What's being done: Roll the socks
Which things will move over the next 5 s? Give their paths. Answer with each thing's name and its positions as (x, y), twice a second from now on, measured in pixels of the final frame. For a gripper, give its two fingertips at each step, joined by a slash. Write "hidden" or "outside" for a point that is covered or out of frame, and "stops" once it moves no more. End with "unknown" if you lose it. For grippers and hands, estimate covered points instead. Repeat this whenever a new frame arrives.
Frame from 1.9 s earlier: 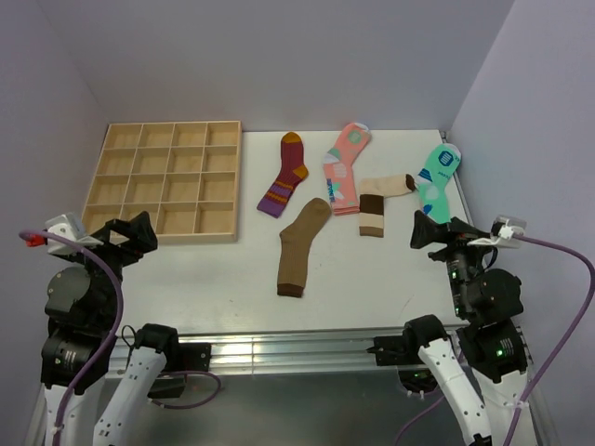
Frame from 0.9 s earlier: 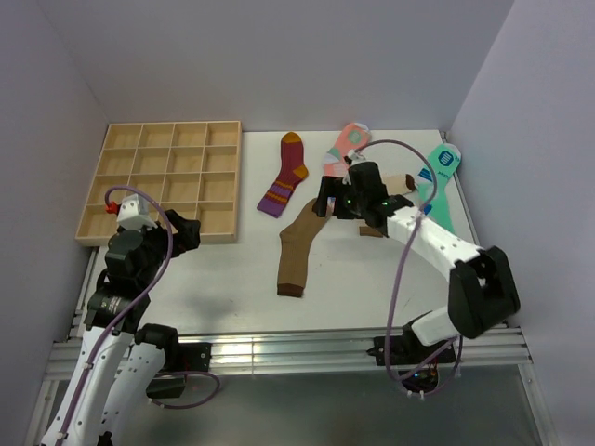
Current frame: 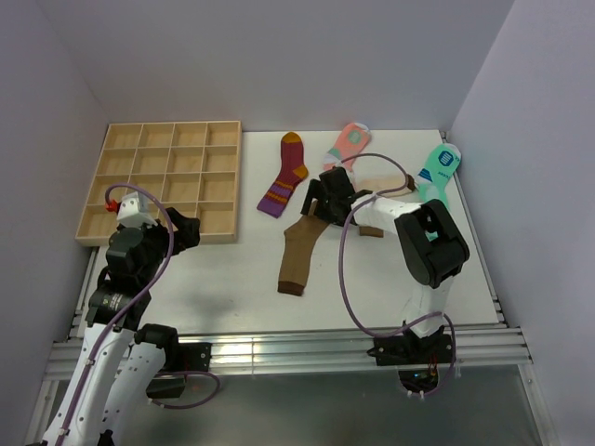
robot's left gripper: (167, 228)/(197, 219) (166, 228)/(197, 219) (166, 228)/(196, 219) (165, 228)/(195, 219) (165, 228)/(195, 219) (165, 228)/(195, 219) (165, 228)/(195, 219) (165, 228)/(195, 219) (166, 228)/(196, 219) (185, 233)/(212, 222) (223, 258)/(247, 248)
robot's right gripper: (304, 212)/(328, 220) (297, 209)/(323, 213) (281, 265)/(306, 259) (267, 260)/(291, 254) (273, 275)/(287, 262) (277, 289)/(288, 274) (275, 290)/(283, 277) (276, 291)/(282, 281) (278, 282)/(278, 282) (273, 284)/(273, 284) (272, 277)/(272, 277)

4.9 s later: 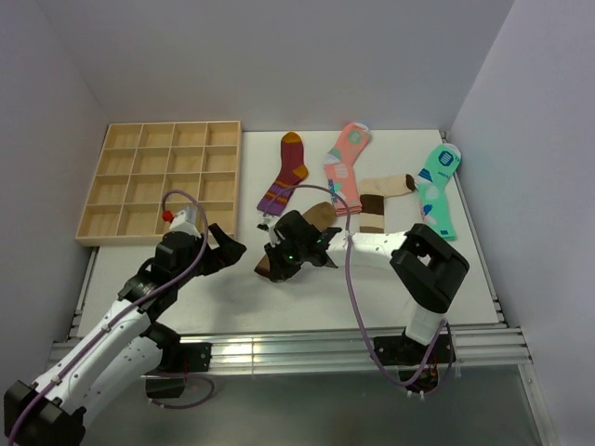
robot's left gripper: (219, 256)/(243, 246) (236, 269)/(258, 258) (238, 271)/(259, 259) (248, 271)/(257, 265) (261, 271)/(266, 267) (265, 268)/(270, 265) (268, 265)/(274, 260) (256, 270)/(265, 262) (261, 269)/(263, 268) (266, 265)/(267, 264) (268, 264)/(269, 263)

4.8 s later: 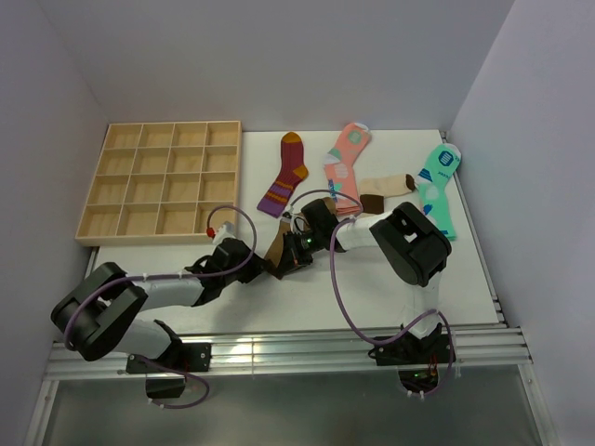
robot's left gripper: (268, 265)/(269, 263) (266, 265)/(267, 263) (263, 266)/(264, 265) (262, 266)/(263, 265) (261, 265)/(262, 264) (261, 264)/(262, 263) (260, 257)/(264, 253) (257, 257)/(264, 251) (251, 271)/(258, 265) (256, 265)/(261, 260) (259, 261)/(263, 257)

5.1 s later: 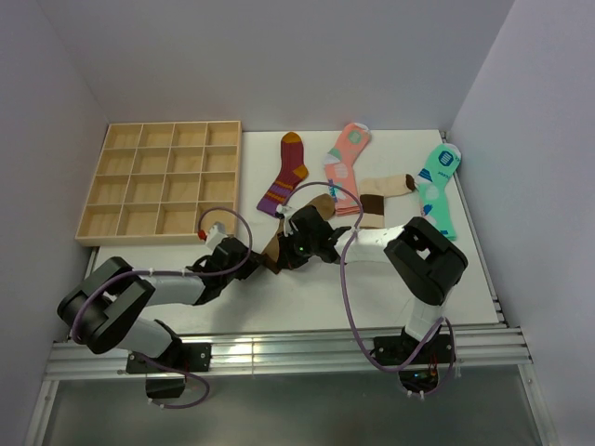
robot's left gripper: (260, 260)/(263, 257) (261, 259)/(262, 257) (259, 260)/(261, 259) (259, 260)/(260, 259) (256, 261)/(258, 260) (248, 260)/(255, 254) (239, 269)/(251, 258) (247, 270)/(258, 260) (256, 267)/(261, 263) stops
robot's right gripper: (278, 266)/(278, 266) (272, 262)/(277, 258) (270, 265)/(273, 262) (271, 271)/(276, 267) (268, 270)/(273, 266) (266, 271)/(266, 271) (270, 277)/(270, 277) (271, 278)/(271, 278) (271, 278)/(271, 278) (275, 272)/(281, 270) (277, 281)/(286, 273)

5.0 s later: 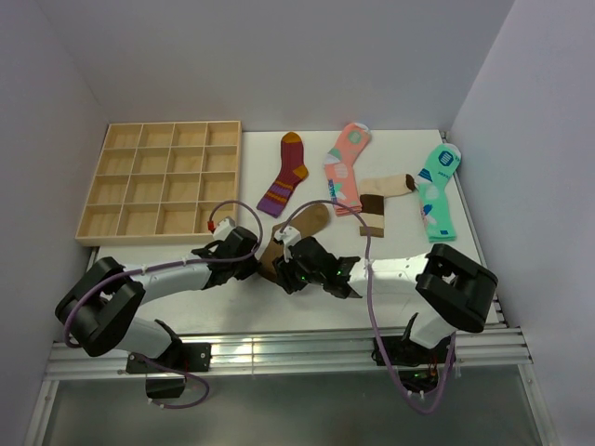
robot's left gripper: (258, 266)/(260, 265) (258, 267)/(260, 266) (258, 267)/(260, 266) (258, 267)/(260, 266) (254, 268)/(259, 265) (241, 273)/(256, 260) (243, 275)/(259, 262) (250, 272)/(260, 263) (257, 267)/(257, 267) stops
robot's right gripper: (277, 281)/(286, 273) (270, 280)/(279, 271) (266, 280)/(273, 272) (266, 282)/(272, 275) (268, 279)/(268, 279) (271, 273)/(271, 273) (270, 279)/(270, 279) (271, 277)/(271, 277) (273, 275)/(276, 274) (267, 275)/(273, 269) (268, 283)/(275, 276)

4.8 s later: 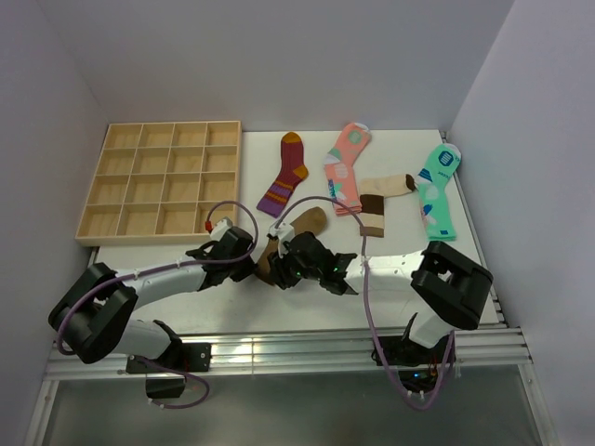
robot's left gripper: (256, 267)/(256, 267) (256, 268)/(256, 268) (255, 267)/(256, 267) (248, 270)/(257, 265) (238, 279)/(253, 265) (246, 273)/(259, 261) (251, 270)/(260, 262) stops
robot's right gripper: (268, 277)/(275, 271) (267, 285)/(273, 277) (266, 284)/(272, 278) (267, 282)/(267, 282) (271, 279)/(271, 279) (272, 279)/(272, 279) (271, 278)/(271, 278) (273, 274)/(275, 274) (266, 273)/(273, 268) (268, 284)/(276, 276) (268, 285)/(277, 276)

